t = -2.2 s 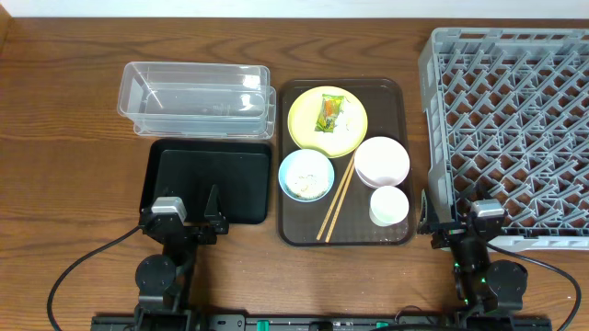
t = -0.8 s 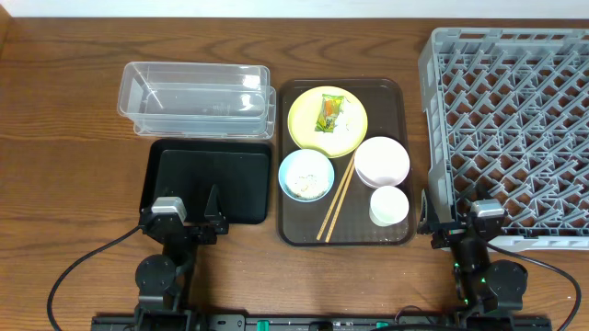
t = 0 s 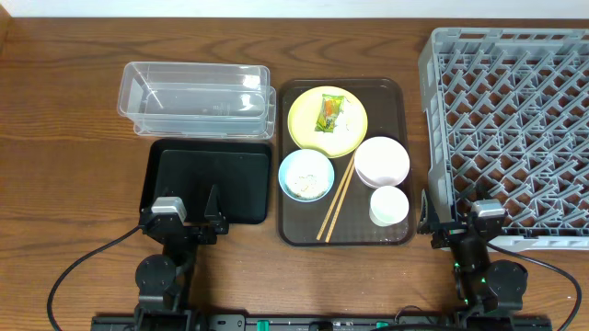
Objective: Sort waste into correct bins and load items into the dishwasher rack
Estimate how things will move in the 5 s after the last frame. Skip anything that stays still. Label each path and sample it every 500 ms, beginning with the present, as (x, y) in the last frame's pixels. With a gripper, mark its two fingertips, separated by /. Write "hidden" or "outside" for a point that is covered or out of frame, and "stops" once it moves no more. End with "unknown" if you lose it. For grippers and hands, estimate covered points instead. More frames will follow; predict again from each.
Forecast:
green and orange snack wrapper: (329, 113) (329, 113) (329, 113) (329, 113) (329, 113) (329, 113) (330, 112) (328, 97) (316, 83) (272, 85) (237, 88)
robot's left gripper: (169, 188)/(215, 188) (172, 202)/(217, 199) (171, 214)/(217, 204) (172, 188)/(220, 181) (221, 115)/(267, 121) (298, 101)/(334, 116) (308, 117)/(335, 129) (323, 127)/(324, 127) (285, 90)/(286, 91) (215, 97)/(231, 88) (226, 99)/(247, 91)
robot's right gripper: (426, 191)/(475, 186) (431, 183)/(480, 181) (433, 171)/(482, 175) stops

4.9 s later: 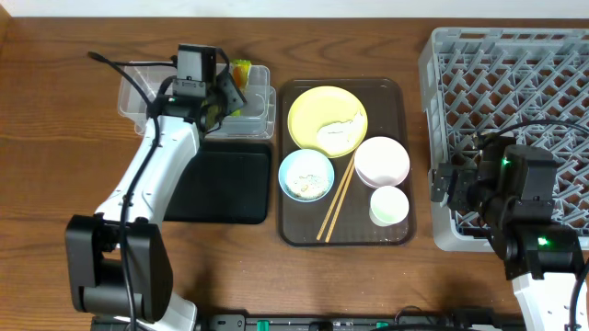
green and orange snack wrapper: (237, 86) (237, 92) (237, 98) (237, 103) stops
crumpled white napkin: (340, 132) (340, 132) (340, 132) (340, 132) (340, 132) (339, 129) (326, 121) (267, 110) (232, 103) stops
robot's left gripper: (219, 98)/(239, 89) (231, 87)/(242, 85) (235, 99)/(245, 97) (249, 86)/(267, 84) (312, 124)/(335, 130) (318, 135)/(334, 140) (307, 113)/(308, 113) (229, 86)/(233, 86) (210, 89)/(232, 86) (305, 148)/(328, 155) (325, 184)/(344, 193)

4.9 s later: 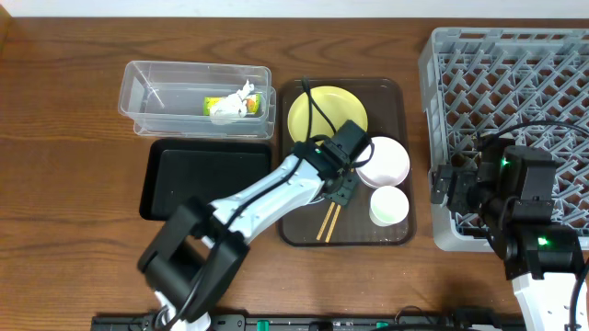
light blue bowl: (307, 177) (307, 177) (307, 177) (308, 176) (308, 176) hidden (241, 173) (245, 177) (240, 179) (236, 180) (234, 180)
leftover rice: hidden hidden hidden hidden hidden hidden (229, 186) (224, 196) (229, 198) (233, 198) (234, 196)
robot's left gripper: (326, 180)/(348, 191) (325, 187)/(340, 195) (328, 185)/(340, 190) (333, 191)/(339, 194) (332, 188)/(333, 189) (290, 160)/(291, 160) (246, 171)/(247, 171) (245, 161)/(245, 161) (235, 156)/(234, 155) (224, 153)/(224, 152) (228, 155)/(228, 154)

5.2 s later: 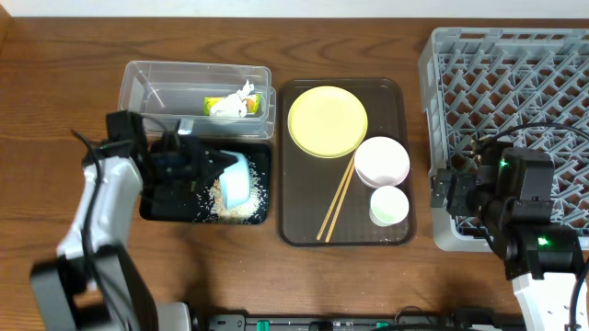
light blue bowl: (234, 179) (282, 110) (299, 116) (317, 125) (323, 132) (314, 131) stops
white cup: (388, 206) (388, 206) (388, 206) (388, 206) (388, 206) (388, 206) (379, 210) (355, 173) (348, 150) (355, 154) (360, 157)
robot's left gripper: (236, 159)/(236, 158) (297, 113)/(298, 113) (329, 116)/(331, 116) (330, 128)/(341, 131) (306, 157)/(332, 165) (310, 158)/(343, 171) (359, 198)/(377, 210) (347, 182)/(348, 182) (324, 130)/(324, 130) (350, 161)/(350, 160) (352, 163)/(352, 163)
robot's right gripper: (432, 175)/(482, 179) (432, 174)/(482, 179) (432, 174)/(482, 179) (432, 174)/(482, 179) (432, 175)/(481, 180) (432, 175)/(482, 180) (433, 175)/(482, 180) (434, 162)/(484, 166) (373, 176)/(398, 157) (364, 175)/(371, 146) (366, 173)/(367, 153)

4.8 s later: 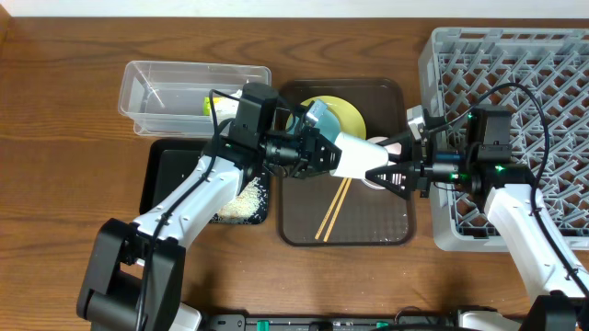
white cup: (359, 157) (363, 156) (383, 155) (468, 155) (494, 180) (493, 186) stops
robot's left gripper: (352, 163)/(352, 162) (348, 164)/(356, 158) (278, 165)/(301, 159) (169, 174)/(198, 162) (167, 175)/(196, 162) (165, 175)/(198, 161) (183, 164)/(217, 153) (288, 149)/(320, 152) (342, 172)/(371, 175) (345, 172)/(367, 174) (354, 173)/(367, 174)
robot's right gripper: (366, 174)/(368, 151) (360, 173)/(363, 155) (380, 165)/(396, 157) (467, 162)/(495, 166) (494, 180)/(522, 188) (481, 183)/(524, 197) (476, 157)/(519, 173) (455, 141)/(502, 151) stops

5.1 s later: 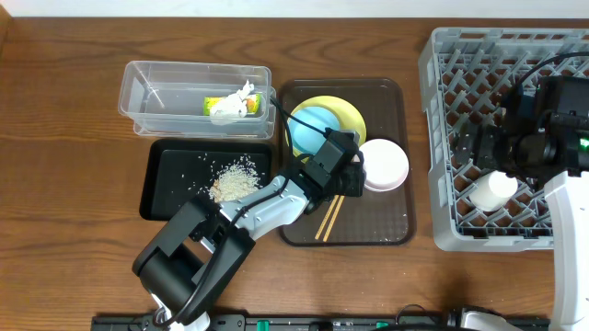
pale pink bowl: (381, 165) (376, 175) (375, 182) (348, 159) (338, 158) (342, 155) (347, 152) (390, 99) (454, 32) (479, 19) (481, 36)
robot's left gripper: (354, 173)/(366, 174) (354, 177)/(361, 178) (357, 179)/(358, 180) (320, 153)/(321, 153) (310, 156)/(311, 156) (310, 156)/(311, 156) (305, 155)/(317, 156) (253, 144)/(279, 142) (195, 151)/(220, 142) stops
robot's right gripper: (453, 144)/(501, 154) (453, 144)/(501, 154) (453, 145)/(501, 155) (450, 144)/(496, 154) (400, 154)/(420, 150) (359, 158)/(371, 155) (368, 153)/(368, 153) (426, 101)/(426, 101) (507, 31)/(507, 31) (537, 18)/(537, 18) (505, 50)/(505, 50)

